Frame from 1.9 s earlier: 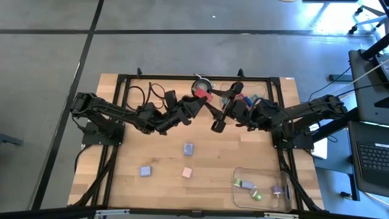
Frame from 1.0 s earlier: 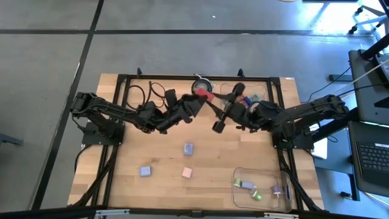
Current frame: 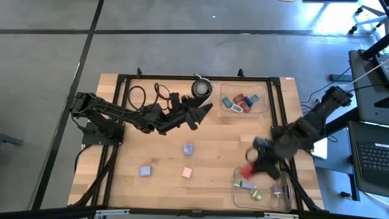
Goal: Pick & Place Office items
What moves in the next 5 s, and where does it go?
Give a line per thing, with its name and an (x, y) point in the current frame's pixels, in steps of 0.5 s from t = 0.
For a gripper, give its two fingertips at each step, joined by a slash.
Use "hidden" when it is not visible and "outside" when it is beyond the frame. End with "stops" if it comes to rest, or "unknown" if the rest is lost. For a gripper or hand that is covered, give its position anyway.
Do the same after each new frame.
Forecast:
red charger: (248, 170) hidden hidden hidden hidden hidden (260, 187) stops
lavender charger: (188, 149) (188, 149) (188, 149) (188, 149) (188, 149) (188, 149) hidden (188, 149) (188, 149) hidden (209, 147)
robot's left gripper: (208, 96)/(212, 103) (210, 100)/(214, 109) (212, 104)/(215, 113) (214, 107)/(216, 117) (217, 124)/(216, 136) (196, 141)/(203, 150) (185, 142)/(196, 147) (184, 142)/(194, 148) (183, 143)/(193, 149) (189, 148)/(195, 152) (211, 144)/(215, 151)
robot's right gripper: (251, 172)/(251, 168) (265, 195)/(267, 190) (269, 195)/(272, 190) (263, 192)/(266, 186) (264, 196)/(269, 186) (262, 192)/(265, 181) (254, 182)/(256, 171) (252, 180)/(254, 169) (251, 179)/(252, 167) (248, 176)/(249, 164) (241, 168)/(244, 157)

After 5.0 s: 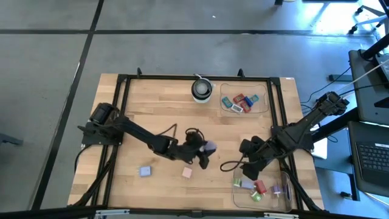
lavender charger: (209, 147) (201, 123) (199, 123) (200, 120) (201, 116) (202, 114) (205, 113) (206, 113) (208, 113) (214, 112) (222, 110)
robot's left gripper: (211, 144)/(215, 151) (202, 117)/(208, 126) (202, 117)/(205, 127) (203, 112)/(206, 121) (204, 107)/(207, 117) (206, 109)/(209, 119) (209, 108)/(212, 118) (209, 107)/(211, 118) (210, 109)/(213, 123) (209, 110)/(214, 124) (208, 111)/(213, 125)
robot's right gripper: (241, 168)/(244, 157) (224, 154)/(229, 146) (216, 127)/(222, 122) (211, 118)/(217, 113) (207, 114)/(213, 108) (206, 113)/(212, 107) (202, 114)/(208, 110) (203, 114)/(205, 112) (203, 115)/(205, 112) (218, 113)/(220, 111) (228, 106)/(229, 103)

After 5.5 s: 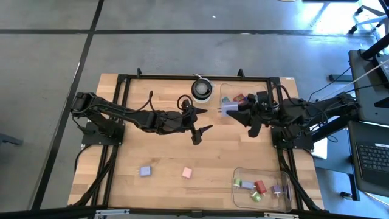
lavender charger: (230, 108) (224, 130) (246, 179) (260, 194) stops
green charger: (257, 196) (257, 196) (257, 196) (257, 196) (256, 197) (254, 199) (252, 202) stops
robot's left gripper: (208, 111)/(213, 125) (208, 111)/(213, 125) (208, 111)/(213, 125) (208, 111)/(213, 125) (208, 111)/(213, 125) (208, 111)/(213, 125) (208, 111)/(213, 125) (208, 111)/(214, 123) (207, 112)/(214, 123) (167, 144)/(169, 157) (145, 158)/(142, 172)
robot's right gripper: (227, 112)/(227, 108) (222, 132)/(221, 128) (246, 183)/(245, 179) (262, 197)/(263, 191) (260, 197)/(261, 192) (258, 196)/(259, 189) (260, 200)/(263, 190) (249, 181)/(251, 173) (243, 140)/(246, 134) (236, 129)/(241, 123) (231, 124)/(237, 120)

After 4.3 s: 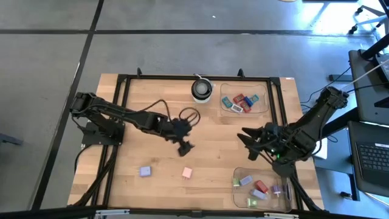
lavender charger: (145, 171) hidden hidden hidden hidden (170, 154) (184, 143) (199, 132) (206, 126) (205, 126) (203, 127)
robot's left gripper: (192, 134)/(196, 145) (149, 154)/(148, 167) (147, 164)/(145, 178) (144, 160)/(144, 172) (149, 165)/(148, 174) (172, 146)/(172, 155) (198, 122)/(203, 131) (211, 128)/(212, 140) (207, 115)/(211, 126) (205, 119)/(209, 130) (203, 124)/(207, 133)
robot's right gripper: (238, 134)/(243, 129) (232, 125)/(238, 121) (230, 120)/(236, 116) (228, 120)/(235, 117) (228, 120)/(235, 117) (225, 121)/(231, 118) (224, 123)/(230, 120) (224, 124)/(230, 121) (221, 125)/(226, 121) (219, 125)/(224, 120) (209, 128)/(217, 125)

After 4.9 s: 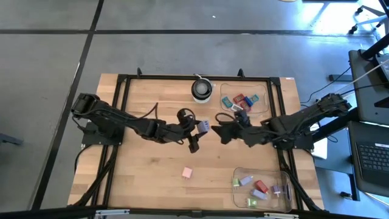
lavender charger: (203, 127) (204, 130) (205, 134) (205, 134) (215, 129) (222, 132) hidden hidden hidden hidden (246, 189)
robot's left gripper: (203, 122)/(207, 131) (203, 131)/(206, 139) (206, 131)/(209, 140) (207, 129)/(210, 140) (206, 130)/(211, 141) (206, 131)/(211, 142) (206, 129)/(211, 140) (206, 133)/(210, 144) (205, 134)/(210, 145) (196, 147)/(198, 159) (192, 155)/(188, 167)
robot's right gripper: (212, 126)/(220, 122) (203, 135)/(212, 133) (202, 136)/(210, 133) (203, 134)/(206, 133) (212, 129)/(216, 127) (219, 135)/(220, 132) (238, 173)/(237, 169) (259, 200)/(261, 196) (247, 195)/(250, 191) (244, 196)/(250, 189) (253, 206)/(260, 196)

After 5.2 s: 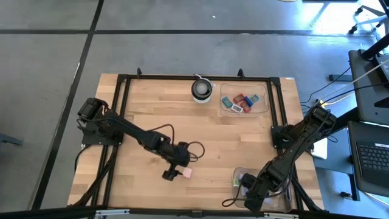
pink charger: (187, 173) (187, 173) (188, 173) (196, 175) (199, 176) (199, 176) (199, 176) (199, 176) (204, 169) (214, 144) (219, 129)
robot's left gripper: (188, 163)/(183, 174) (188, 165)/(184, 177) (189, 165)/(185, 177) (188, 167)/(187, 173) (189, 169)/(188, 174) (198, 169)/(197, 180) (204, 167)/(205, 180) (198, 169)/(200, 180) (203, 167)/(204, 176) (215, 139)/(219, 148) (217, 120)/(223, 128)
robot's right gripper: (253, 206)/(259, 196) (251, 204)/(256, 194) (248, 202)/(253, 192) (247, 202)/(252, 191) (246, 201)/(251, 191) (250, 203)/(253, 191) (258, 206)/(258, 193) (259, 207)/(259, 194) (261, 206)/(262, 193) (247, 182)/(250, 171) (232, 148)/(238, 141)

